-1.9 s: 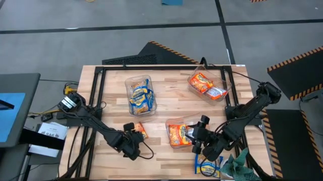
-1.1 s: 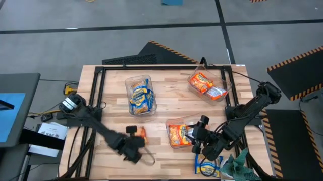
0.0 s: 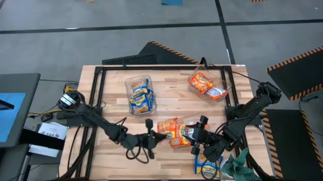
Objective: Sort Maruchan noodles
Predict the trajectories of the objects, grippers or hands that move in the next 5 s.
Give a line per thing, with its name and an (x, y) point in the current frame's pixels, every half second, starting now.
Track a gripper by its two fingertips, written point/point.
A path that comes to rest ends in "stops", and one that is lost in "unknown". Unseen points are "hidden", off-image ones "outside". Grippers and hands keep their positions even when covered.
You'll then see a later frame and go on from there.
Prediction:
orange noodle packet: (168, 128) (177, 128) (177, 131) (178, 134) (178, 137) stops
blue noodle packet: (208, 165) (208, 165) (208, 165) (208, 165) (208, 165) (207, 166) (206, 166) (205, 166) (198, 168) (168, 156) (150, 118)
robot's left gripper: (168, 136)/(168, 136) (174, 132)/(174, 133) (174, 127)/(173, 134) (153, 139)/(152, 146) (149, 140)/(148, 148) (149, 140)/(148, 148) (148, 140)/(148, 147) (148, 140)/(148, 147) (148, 138)/(148, 145) (144, 134)/(145, 142) (127, 138)/(129, 145)
robot's right gripper: (183, 135)/(185, 126) (183, 135)/(185, 126) (186, 137)/(188, 127) (188, 139)/(190, 129) (190, 171)/(186, 160) (202, 176)/(202, 166) (207, 169)/(206, 159) (206, 164)/(206, 159) (200, 168)/(200, 168) (170, 162)/(170, 162) (149, 108)/(149, 108)

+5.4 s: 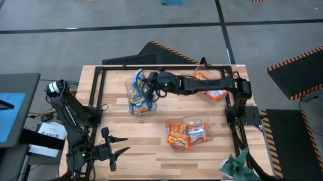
robot's left gripper: (127, 139)/(129, 147) (127, 139)/(129, 147) (129, 138)/(131, 146) (149, 122)/(150, 128) (157, 106)/(157, 106) (134, 108)/(134, 108) (127, 109)/(127, 109) stops
robot's right gripper: (142, 81)/(142, 81) (140, 81)/(142, 78) (164, 94)/(167, 87) (191, 108)/(192, 105) (196, 111)/(196, 111) (196, 116)/(196, 116) (202, 118)/(202, 117) (197, 121)/(197, 121) (196, 113)/(196, 113) (204, 113)/(204, 112) (204, 120)/(204, 119)

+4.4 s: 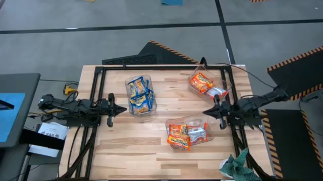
robot's left gripper: (127, 109)/(127, 109) (127, 109)/(127, 109) (127, 109)/(127, 109) (127, 109)/(127, 109) (127, 109)/(127, 109) (127, 109)/(127, 109) (115, 86)/(115, 86) (115, 86)/(115, 86) (113, 84)/(113, 84) (127, 107)/(127, 107) (126, 115)/(126, 115)
robot's right gripper: (204, 113)/(203, 113) (204, 120)/(204, 120) (203, 119)/(203, 118) (204, 119)/(203, 117) (203, 112)/(203, 111) (202, 109)/(202, 108) stops

